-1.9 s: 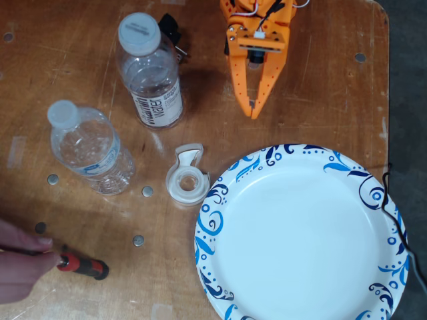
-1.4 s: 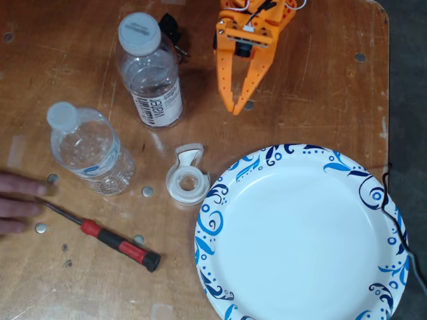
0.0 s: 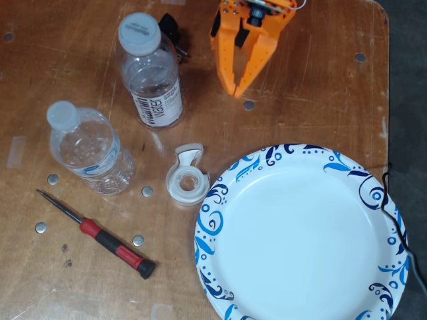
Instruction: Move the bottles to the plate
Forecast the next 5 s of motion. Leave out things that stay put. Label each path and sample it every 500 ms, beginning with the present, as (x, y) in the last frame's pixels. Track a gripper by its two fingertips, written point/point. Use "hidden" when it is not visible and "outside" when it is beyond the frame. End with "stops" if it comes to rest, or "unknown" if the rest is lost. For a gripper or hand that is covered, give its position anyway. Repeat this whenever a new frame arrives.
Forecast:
vitamin water bottle: (151, 75) (151, 75) (151, 75) (151, 75) (151, 75) (151, 75) (151, 75) (151, 75) (153, 71) (175, 65) (240, 92)
gripper: (235, 94)/(235, 94) (234, 85)/(234, 85) (177, 68)/(177, 68) (189, 27)/(188, 27) outside (164, 42)/(133, 31) (159, 45)/(124, 33) (158, 52)/(125, 40) (138, 47)/(122, 38) (188, 14)/(163, 11) (277, 70)/(243, 76)

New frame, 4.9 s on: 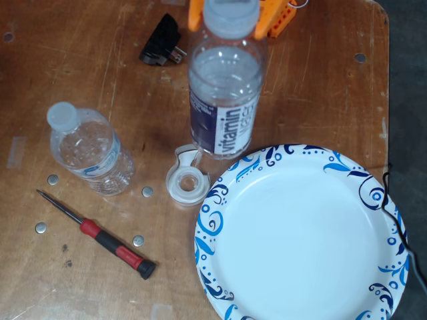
vitamin water bottle: (225, 81) (300, 136) (358, 182) (346, 194) (342, 198) (341, 198) (341, 195) (340, 194) stops
gripper: (253, 41)/(220, 46) (368, 149)/(335, 159) (408, 183)/(376, 194) (411, 182)/(378, 195) (388, 190)/(358, 200) (392, 201)/(362, 212) (388, 189)/(359, 200) (389, 188)/(359, 199) (392, 186)/(348, 204) (414, 133)/(365, 159) (171, 83)/(131, 80)

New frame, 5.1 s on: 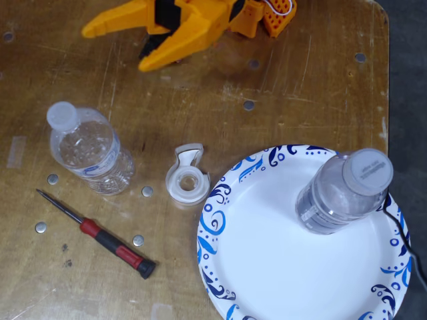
clear water bottle with blue label: (91, 149) (91, 149) (91, 149) (94, 149) (96, 149) (84, 158) (199, 194) (243, 211) (262, 221) (273, 227) (274, 226)
gripper: (144, 71)/(107, 64) (101, 113)/(68, 98) (74, 142)/(45, 125) (73, 148)/(45, 131) (64, 140)/(56, 135) (58, 132)/(49, 127) (184, 185)/(169, 184) (256, 242)/(242, 242) (285, 249)/(271, 250) (292, 249)/(279, 250) (292, 247)/(278, 248)

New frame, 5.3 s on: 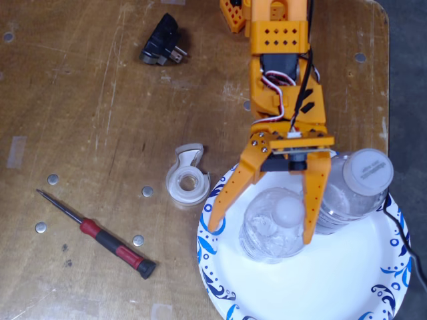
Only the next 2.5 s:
gripper: (302, 240)/(247, 246) (303, 231)/(236, 241) (311, 158)/(279, 163) (254, 113)/(254, 113) (278, 97)/(278, 97) (269, 109)/(268, 109)

